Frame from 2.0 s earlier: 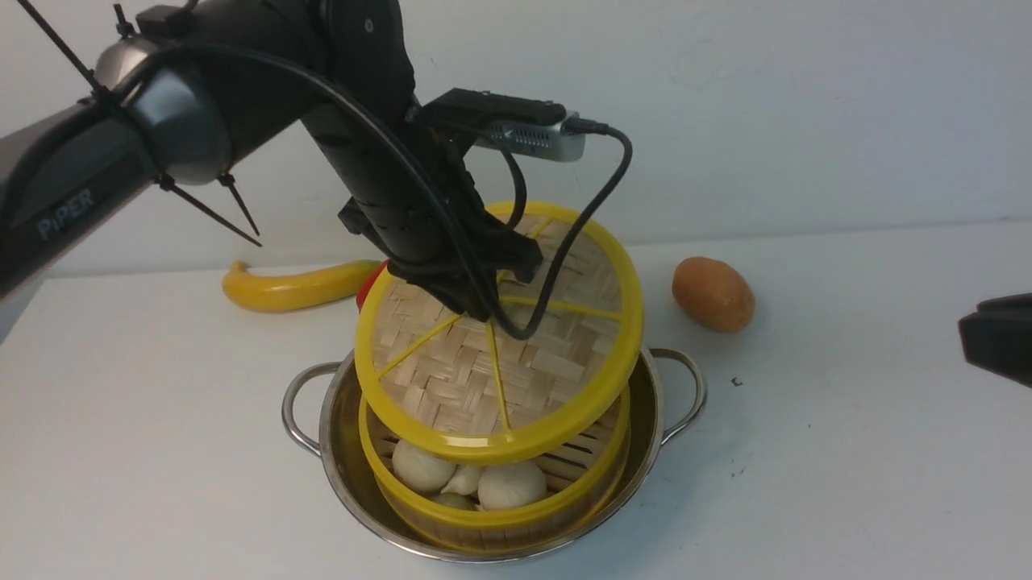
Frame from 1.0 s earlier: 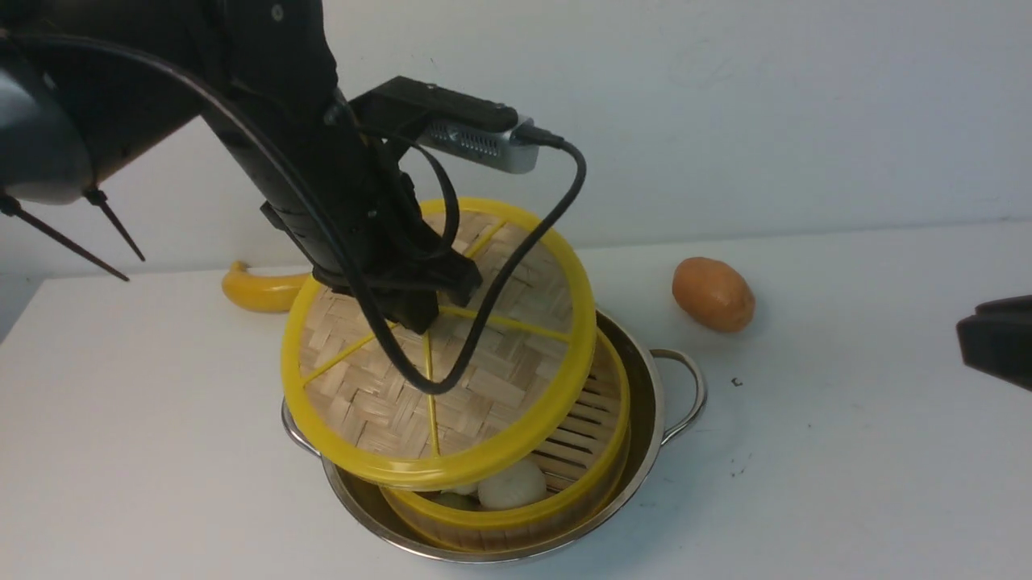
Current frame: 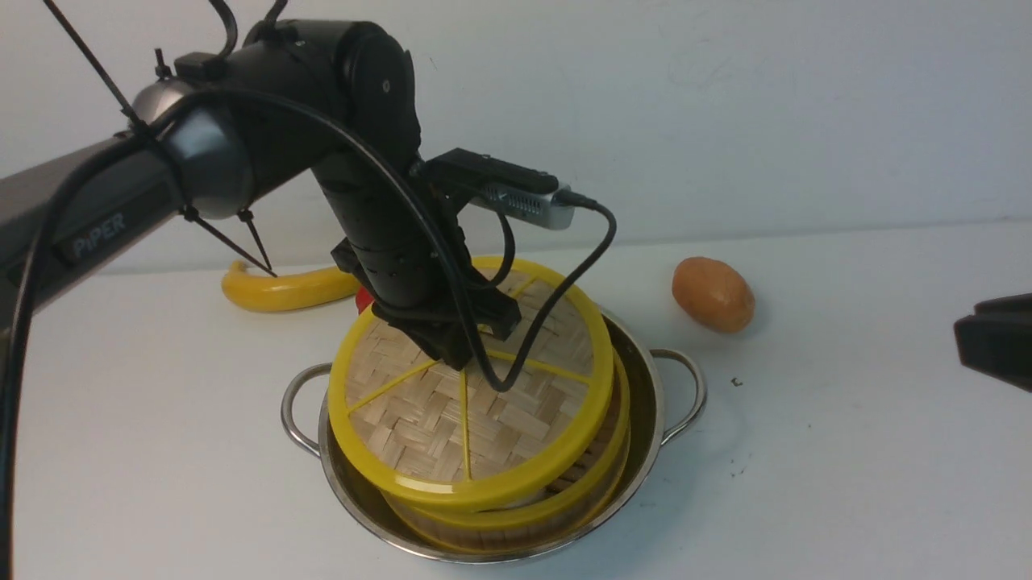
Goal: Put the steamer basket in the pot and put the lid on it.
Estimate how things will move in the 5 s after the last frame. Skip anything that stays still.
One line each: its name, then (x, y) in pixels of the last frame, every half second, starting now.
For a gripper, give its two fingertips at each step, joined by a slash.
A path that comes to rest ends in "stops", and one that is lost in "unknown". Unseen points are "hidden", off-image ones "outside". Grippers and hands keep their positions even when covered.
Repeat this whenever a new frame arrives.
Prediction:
woven bamboo lid with yellow rim: (471, 382) (482, 392) (489, 401) (495, 404) stops
robot's left gripper: (454, 348)/(466, 354) (465, 356)/(477, 362) (473, 366)/(485, 371) (481, 361)/(494, 367) (491, 348)/(533, 363) (485, 339)/(522, 354) (503, 349)/(506, 350) (466, 346)/(467, 347) (447, 341)/(448, 342) (454, 330)/(455, 331) (439, 329)/(440, 331)
robot's right gripper: (964, 341)/(979, 328) (964, 341)/(979, 328) (964, 341)/(979, 329) (963, 343)/(980, 329) (946, 355)/(962, 340) (943, 358)/(959, 342) (943, 358)/(959, 342) (938, 359)/(954, 344) (937, 365)/(952, 350) stops

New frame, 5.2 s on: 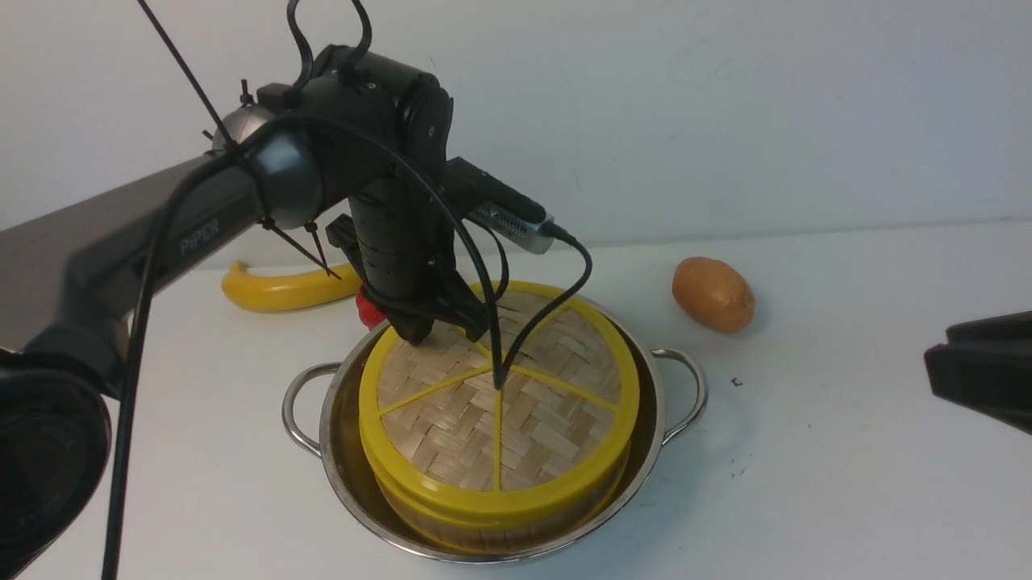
robot's left gripper: (420, 329)/(422, 330) (493, 324)/(495, 325) (499, 341)/(501, 342) (490, 330)/(491, 331) (453, 315)/(454, 316) (445, 297)/(447, 298) (454, 238)/(456, 238) (519, 281)/(531, 287) (486, 317)/(527, 334) (462, 336)/(502, 352) (464, 366)/(503, 383)
robot's right gripper: (934, 368)/(951, 351) (932, 369)/(949, 351) (931, 370)/(948, 352) (931, 370)/(948, 352) (930, 370)/(948, 352) (925, 369)/(942, 350) (876, 384)/(891, 362) (869, 392)/(884, 369) (868, 384)/(884, 360) stops

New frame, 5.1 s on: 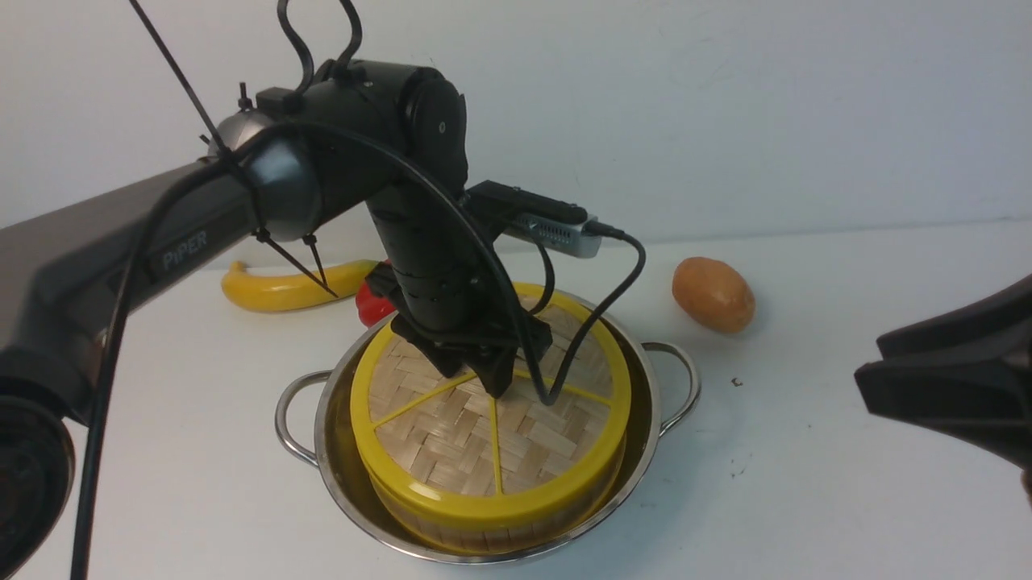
woven bamboo lid with yellow rim: (490, 401) (492, 400) (493, 398) (477, 385) (483, 384) (498, 388) (498, 385) (496, 367) (493, 350) (485, 377) (477, 409)
robot's left gripper: (465, 365)/(504, 382) (475, 361)/(513, 377) (489, 359)/(503, 365) (466, 334)/(479, 341) (487, 343)/(501, 349) (487, 344)/(501, 349) (488, 342)/(501, 347) (485, 327)/(498, 332) (480, 306)/(493, 312) (441, 339)/(454, 346) (464, 372)/(476, 379)

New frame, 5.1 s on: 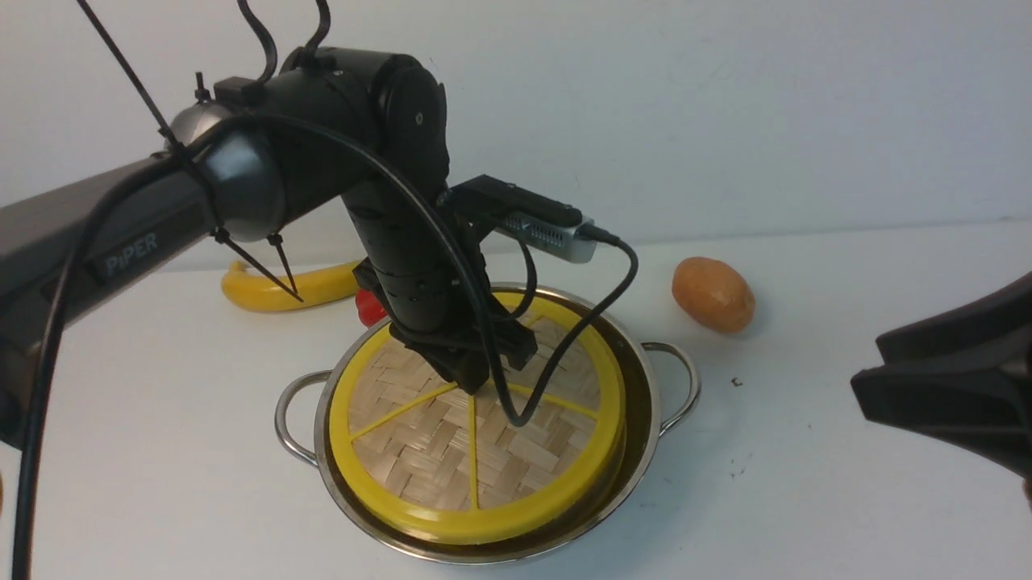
woven bamboo lid with yellow rim: (476, 416) (483, 408) (490, 400) stops
robot's left gripper: (465, 370)/(477, 377) (486, 350)/(498, 356) (486, 355)/(497, 362) (484, 356)/(496, 363) (480, 355)/(492, 361) (480, 355)/(493, 361) (481, 356)/(494, 361) (466, 327)/(508, 342) (353, 232)/(402, 254) (420, 320)/(450, 353) (445, 374)/(471, 405)
robot's right gripper: (863, 391)/(884, 357) (862, 391)/(883, 356) (861, 392)/(883, 357) (861, 392)/(883, 357) (861, 393)/(883, 356) (861, 393)/(884, 357) (861, 393)/(884, 357) (861, 393)/(884, 357) (757, 453)/(772, 412) (737, 358)/(756, 322) (744, 360)/(764, 325)

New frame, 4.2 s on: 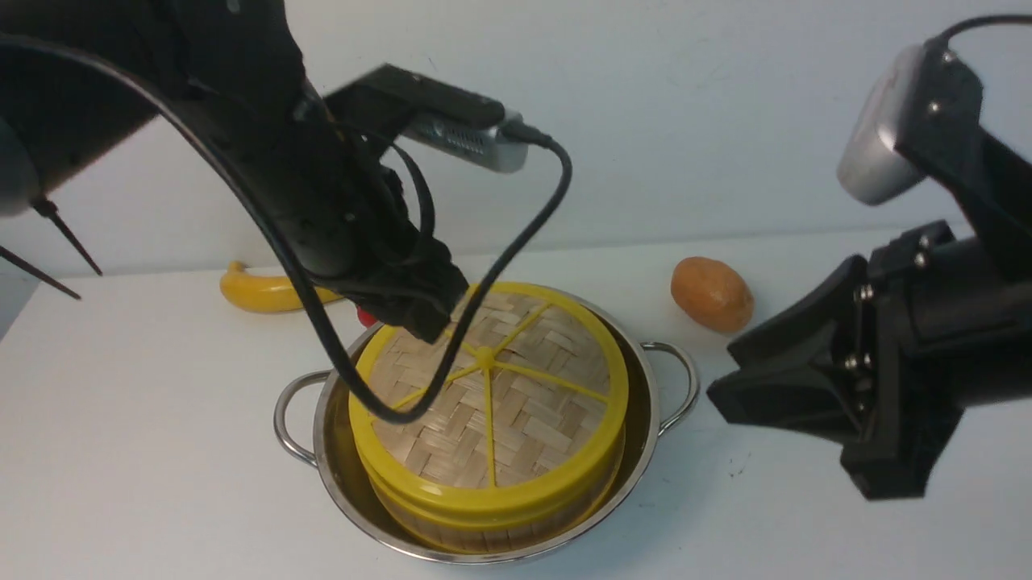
robot's left gripper: (392, 300)/(434, 322) (431, 335)/(459, 368) (439, 378)/(468, 406) (424, 381)/(456, 403) (475, 310)/(509, 328) (488, 332)/(508, 343) (489, 348)/(507, 357) (488, 361)/(499, 367) stops
robot's right gripper: (723, 400)/(739, 361) (743, 358)/(763, 322) (745, 364)/(765, 327) (744, 360)/(764, 324) stops

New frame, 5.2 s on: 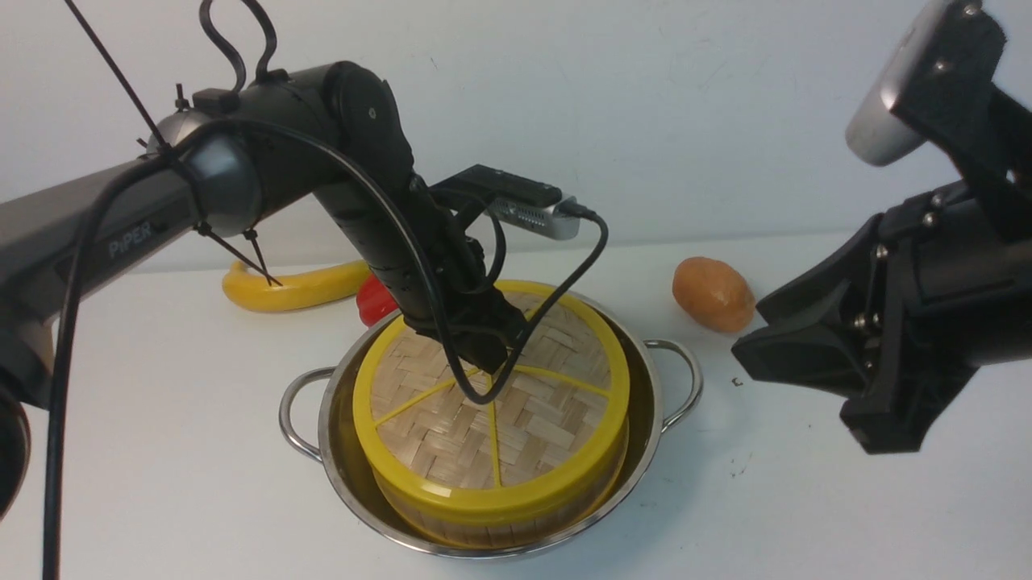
robot's left gripper: (490, 352)/(500, 357) (477, 351)/(511, 369) (377, 209)/(417, 233) (285, 146)/(289, 148) (335, 129)/(337, 130) (353, 128)/(355, 129) (378, 125)/(380, 126) (399, 124)/(401, 125) (418, 125)/(420, 126) (477, 72)/(478, 72) (381, 38)/(384, 38)
robot's right gripper: (749, 355)/(769, 319) (749, 355)/(769, 319) (749, 335)/(770, 300) outside outside outside outside outside outside stops

